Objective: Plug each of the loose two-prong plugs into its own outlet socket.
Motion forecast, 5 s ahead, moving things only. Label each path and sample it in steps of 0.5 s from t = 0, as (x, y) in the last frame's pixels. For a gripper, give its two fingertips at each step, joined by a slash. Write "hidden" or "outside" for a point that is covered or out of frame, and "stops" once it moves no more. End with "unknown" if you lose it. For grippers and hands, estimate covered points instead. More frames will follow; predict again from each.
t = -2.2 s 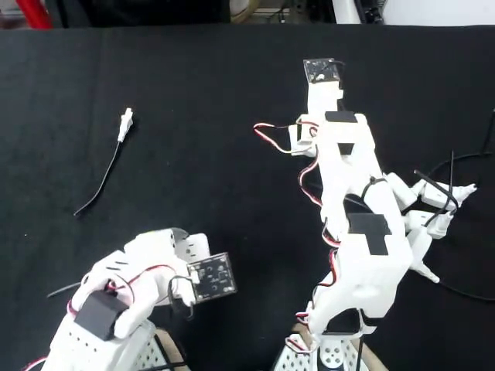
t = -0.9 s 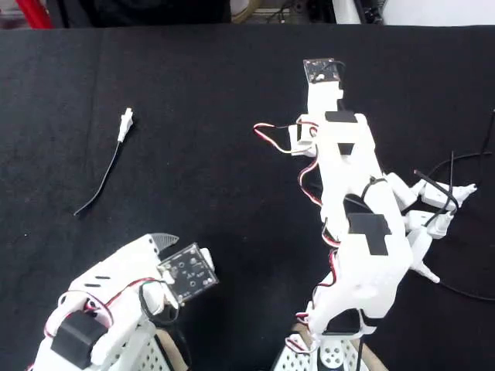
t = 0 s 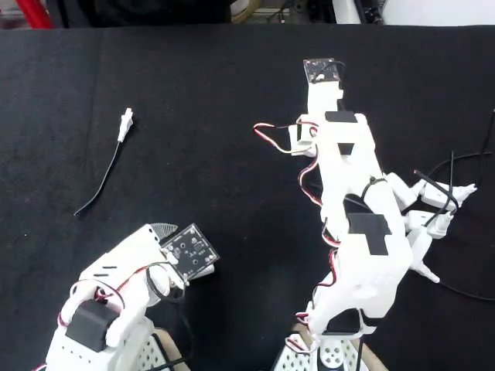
white outlet socket with black cord: (193, 264) (193, 264) (193, 264) (189, 262) (188, 248) (187, 232) (191, 232) stops
left gripper: (178, 226)/(199, 266) (175, 234)/(201, 265) (183, 239)/(215, 267) (186, 245)/(213, 266) (186, 234)/(210, 250) (186, 217)/(208, 230) (188, 213)/(213, 228) (171, 209)/(199, 224) (174, 214)/(205, 231) (183, 220)/(215, 238) (183, 217)/(213, 234)

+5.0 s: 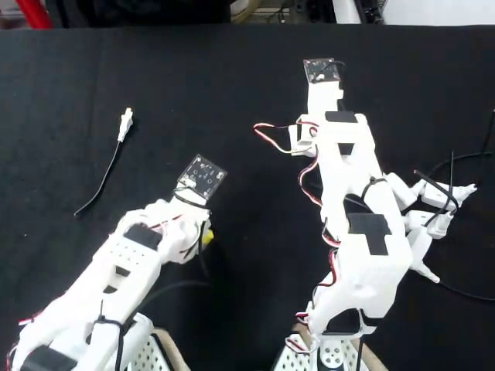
white outlet socket with black cord: (191, 232) (189, 232) (186, 238) (185, 240) (189, 237) (193, 232) stops
left gripper: (183, 217)/(213, 234) (186, 218)/(209, 232) (185, 226)/(204, 239) (183, 229)/(201, 246) (186, 232)/(207, 256) (185, 229)/(210, 257) (169, 204)/(197, 227) (146, 178)/(176, 193) (120, 151)/(154, 159) (110, 121)/(140, 125) (115, 121)/(128, 122)
right gripper: (319, 143)/(334, 141) (319, 143)/(334, 141) (319, 143)/(334, 141) (319, 143)/(334, 141) (319, 143)/(334, 141) (319, 143)/(334, 141) (319, 143)/(334, 141) (315, 145)/(330, 143) (310, 148)/(325, 145) stops

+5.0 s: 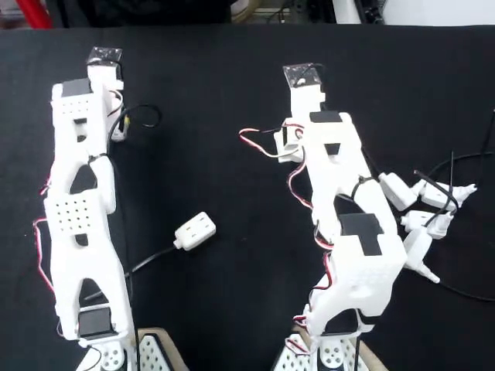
white plug with black cord: (119, 137) (139, 133) (184, 175) (229, 217) (264, 250) (264, 248) (263, 245) stops
left gripper: (115, 121)/(128, 122) (142, 113)/(156, 116) (191, 159)/(200, 167) (240, 204)/(244, 218) (268, 239)/(271, 256) (214, 229)/(228, 243) (161, 218)/(185, 230) (118, 210)/(151, 220) (119, 212)/(152, 222) stops
right gripper: (307, 149)/(323, 146) (309, 149)/(325, 146) (347, 165)/(362, 157) (384, 181)/(398, 169) (405, 197)/(418, 181) (361, 218)/(370, 199) (317, 239)/(321, 217) (282, 255)/(282, 232) stops

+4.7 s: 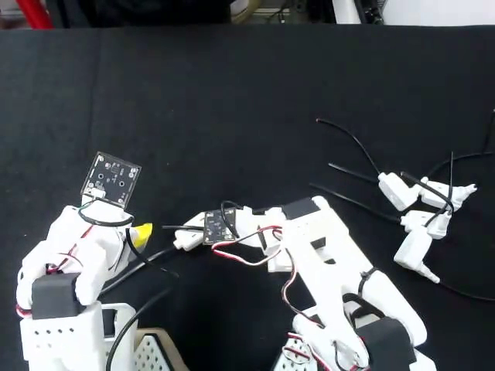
right gripper: (282, 255)/(282, 234) (282, 252)/(282, 234) (282, 249)/(282, 233) (283, 249)/(283, 235) (284, 253)/(284, 238) (284, 256)/(284, 241) (284, 256)/(284, 242) (284, 255)/(284, 242) (284, 254)/(284, 242) (282, 256)/(283, 243) (280, 257)/(281, 245)

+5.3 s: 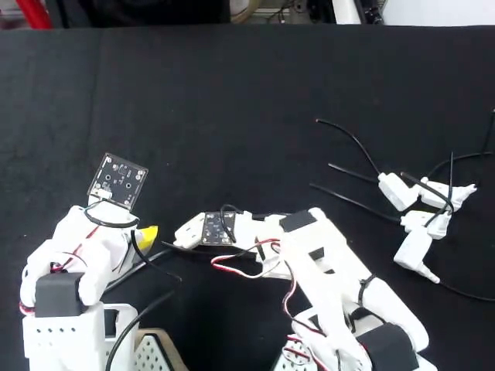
white plug with black cord: (265, 250) (278, 215) (284, 217) (286, 217) (286, 217) (286, 218) (284, 234) (281, 242) stops
right gripper: (280, 257)/(281, 245) (292, 224)/(296, 213) (295, 229)/(301, 215) (296, 228)/(303, 214) (296, 227)/(304, 213) (295, 228)/(302, 216) (290, 245)/(298, 234) (286, 252)/(295, 242) (283, 255)/(293, 242) stops

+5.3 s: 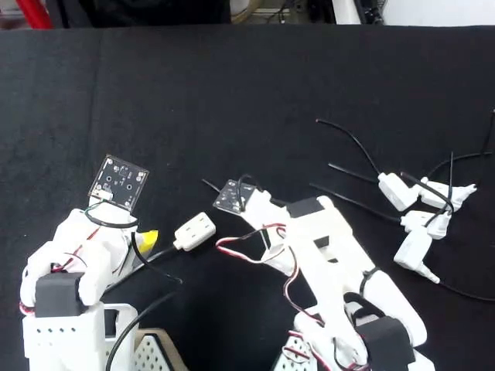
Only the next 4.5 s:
white plug with black cord: (281, 243) (283, 240) (272, 202) (257, 156) (220, 124) (203, 153) (204, 170) (208, 180) (202, 181) (199, 182)
left gripper: (125, 218)/(158, 231) (126, 221)/(158, 235) (125, 216)/(160, 230) (125, 209)/(161, 224) (140, 202)/(184, 219) (157, 193)/(196, 218) (157, 184)/(196, 208) (152, 176)/(193, 197) (149, 178)/(191, 198) (147, 179)/(190, 199)
right gripper: (284, 257)/(294, 244) (289, 252)/(298, 242) (275, 214)/(284, 206) (256, 168)/(266, 161) (205, 130)/(224, 130) (186, 158)/(205, 155) (186, 172)/(206, 169) (189, 180)/(210, 177) (187, 183)/(207, 178) (186, 185)/(204, 179)

